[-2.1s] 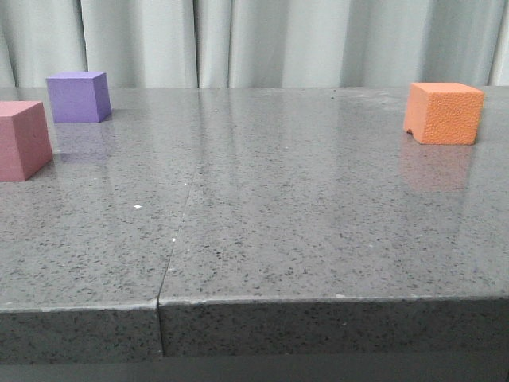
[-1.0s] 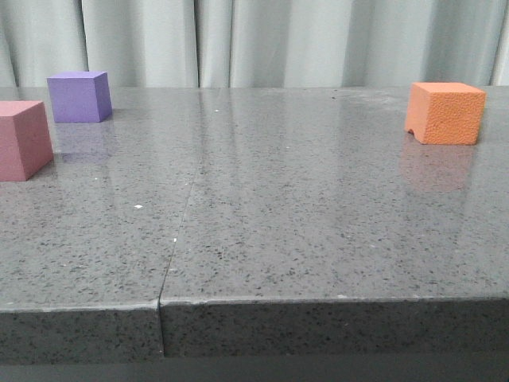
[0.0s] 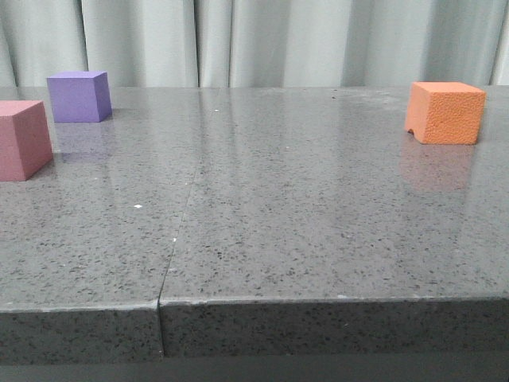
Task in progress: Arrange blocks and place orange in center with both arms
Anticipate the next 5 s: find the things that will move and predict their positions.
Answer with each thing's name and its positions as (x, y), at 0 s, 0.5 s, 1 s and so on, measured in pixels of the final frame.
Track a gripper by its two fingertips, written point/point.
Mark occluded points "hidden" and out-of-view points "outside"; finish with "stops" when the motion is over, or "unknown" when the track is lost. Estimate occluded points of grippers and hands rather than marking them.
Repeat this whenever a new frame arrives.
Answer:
orange foam block: (445, 113) (445, 113) (446, 112) (433, 107) (366, 80) (304, 67) (259, 106) (242, 119) stops
right gripper: outside outside outside (389, 107)/(466, 102) (329, 78)/(398, 74) (271, 63)/(335, 62) (227, 101)/(288, 111) (209, 94)/(279, 121) (213, 44)/(287, 68) (213, 0)/(285, 6) (284, 0)/(352, 31)

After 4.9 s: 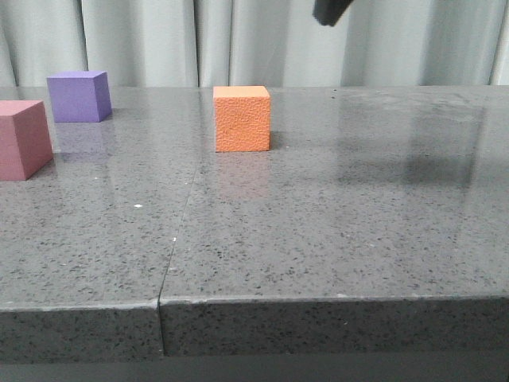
orange foam block: (242, 119) (242, 119) (242, 119) (242, 119) (242, 119) (242, 119) (242, 119) (242, 119) (242, 119) (242, 118) (227, 110)
left gripper: outside outside outside outside outside outside outside (226, 84)/(222, 76) (243, 116)/(235, 102) (243, 124)/(237, 108) (224, 123)/(225, 107)
right gripper: (256, 0)/(326, 25) (398, 0)/(457, 55) outside outside outside outside outside outside outside outside outside

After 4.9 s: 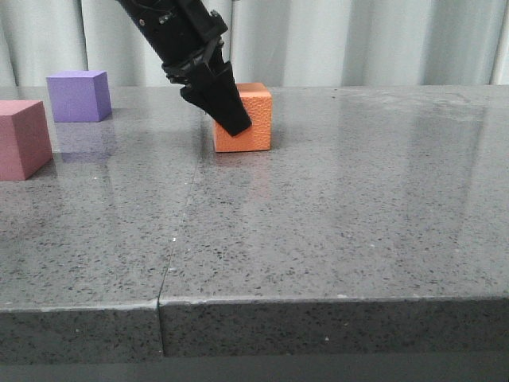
orange foam block: (243, 117) (167, 83) (91, 48) (44, 58) (47, 89) (50, 109) stops
left gripper: (243, 131)/(238, 113) (150, 91)/(174, 83) (58, 52)/(111, 53) (4, 60)/(73, 64) (8, 94)/(76, 96) (11, 114)/(78, 116) (8, 105)/(74, 105) (2, 53)/(44, 44) outside outside outside

